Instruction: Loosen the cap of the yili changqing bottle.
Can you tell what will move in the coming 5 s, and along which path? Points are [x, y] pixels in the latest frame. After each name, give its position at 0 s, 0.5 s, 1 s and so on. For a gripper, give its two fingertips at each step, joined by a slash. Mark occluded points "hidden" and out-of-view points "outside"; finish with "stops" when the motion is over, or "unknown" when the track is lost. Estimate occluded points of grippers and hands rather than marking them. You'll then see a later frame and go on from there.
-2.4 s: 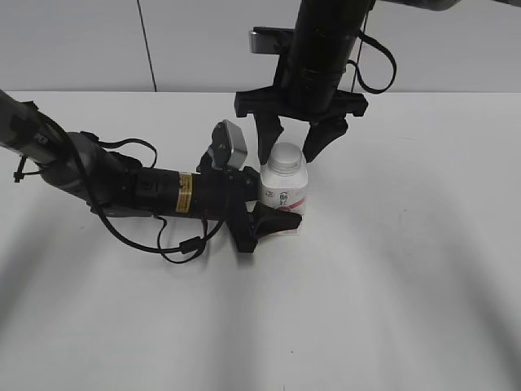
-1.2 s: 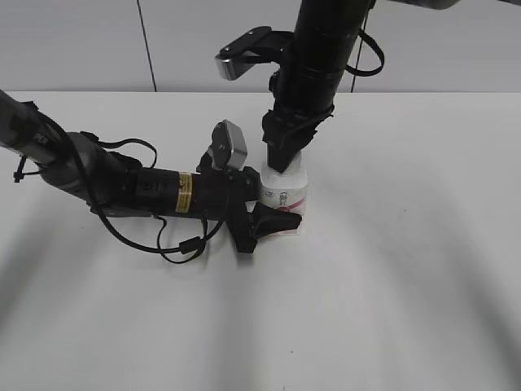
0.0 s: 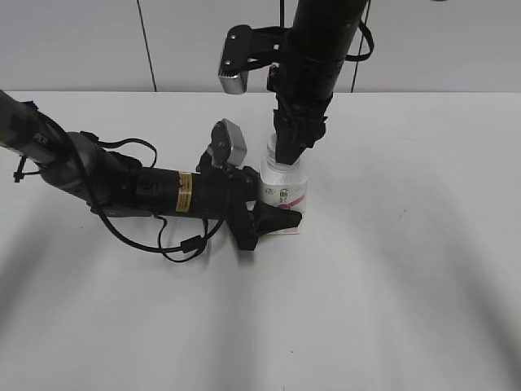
white bottle cap: [285, 149] [306, 120] [367, 116] [417, 145] [447, 182] [473, 211] [472, 217] [469, 220] stops
robot's left gripper: [292, 201]/[299, 220] [292, 202]/[299, 220] [292, 202]/[299, 221] [293, 203]/[299, 222] [292, 203]/[299, 222] [292, 202]/[299, 221] [292, 202]/[299, 221] [292, 202]/[299, 221] [292, 201]/[299, 220] [290, 191]/[301, 214] [294, 179]/[305, 204]
robot's right gripper: [285, 158]/[284, 136] [295, 129]/[300, 107] [358, 106]/[380, 94] [410, 172]/[435, 169] [455, 200]/[482, 200] [462, 213]/[489, 212] [461, 223]/[488, 222] [456, 223]/[492, 221] [456, 226]/[495, 224] stops

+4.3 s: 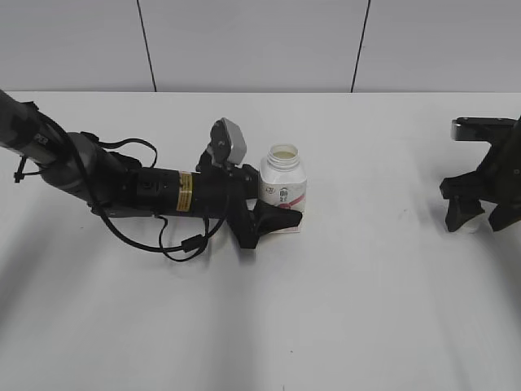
robot's left gripper: [291, 198]/[299, 218] [292, 188]/[303, 211] [298, 166]/[307, 193] [294, 130]/[305, 157] [236, 52]/[259, 78] [57, 39]/[100, 56] [81, 109]/[121, 111] [61, 134]/[104, 137] [21, 152]/[68, 158] outside outside
robot's right gripper: [457, 229]/[496, 228] [456, 229]/[495, 228] [459, 219]/[499, 218] [466, 169]/[508, 170] [476, 156]/[519, 158] [491, 162]/outside [504, 169]/outside [514, 165]/outside outside outside outside

